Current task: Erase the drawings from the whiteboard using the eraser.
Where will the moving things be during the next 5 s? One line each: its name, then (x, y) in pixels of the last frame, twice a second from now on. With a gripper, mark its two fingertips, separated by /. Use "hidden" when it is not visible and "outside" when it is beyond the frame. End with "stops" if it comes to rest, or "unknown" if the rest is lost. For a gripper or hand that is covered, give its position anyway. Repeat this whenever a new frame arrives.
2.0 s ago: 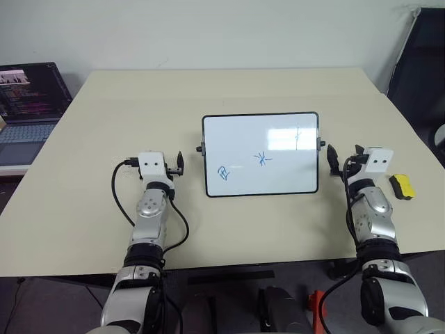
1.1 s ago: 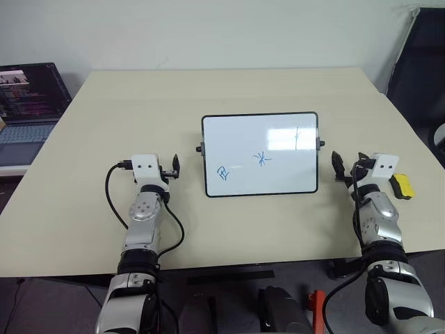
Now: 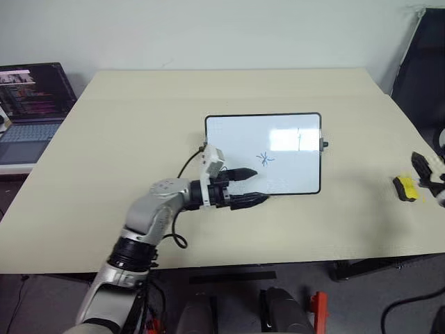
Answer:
yellow and black eraser: (402, 186) (402, 186) (402, 186) (402, 186) (402, 185) (309, 132) (237, 149) (226, 165) (225, 185) (241, 161) (280, 138)
left gripper: (270, 196)/(258, 173) (288, 209)/(277, 183) (287, 212)/(276, 185) (286, 212)/(274, 186) (276, 207)/(264, 182) (227, 202)/(212, 182) (210, 211)/(194, 194) (210, 214)/(193, 197) (209, 211)/(192, 194) (214, 205)/(197, 186) (226, 200)/(210, 179)
right gripper: (413, 152)/(439, 150) (409, 173)/(439, 167) (389, 176)/(428, 170) (390, 176)/(412, 182) (387, 176)/(408, 182) (292, 132)/(314, 124) (221, 153)/(239, 141) (214, 170)/(228, 158) (217, 190)/(227, 177) (231, 165)/(244, 154) (268, 140)/(284, 131)

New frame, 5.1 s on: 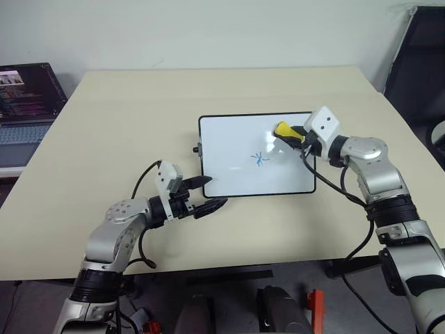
yellow and black eraser: (289, 134) (256, 172) (270, 133) (270, 134) (269, 142) (272, 146) (289, 135) (273, 149) (268, 144) (250, 164) (321, 175)
left gripper: (228, 199)/(213, 178) (230, 199)/(215, 178) (231, 200)/(216, 180) (233, 200)/(218, 179) (234, 198)/(220, 178) (236, 197)/(221, 176) (237, 193)/(222, 171) (236, 190)/(223, 169) (233, 192)/(219, 171) (230, 191)/(216, 170) (242, 193)/(228, 170)
right gripper: (276, 136)/(293, 127) (246, 175)/(260, 165) (261, 136)/(275, 127) (261, 137)/(275, 129) (260, 145)/(274, 137) (263, 149)/(277, 141) (280, 138)/(295, 131) (264, 152)/(279, 144) (258, 147)/(273, 140) (239, 166)/(254, 158) (311, 174)/(328, 169)

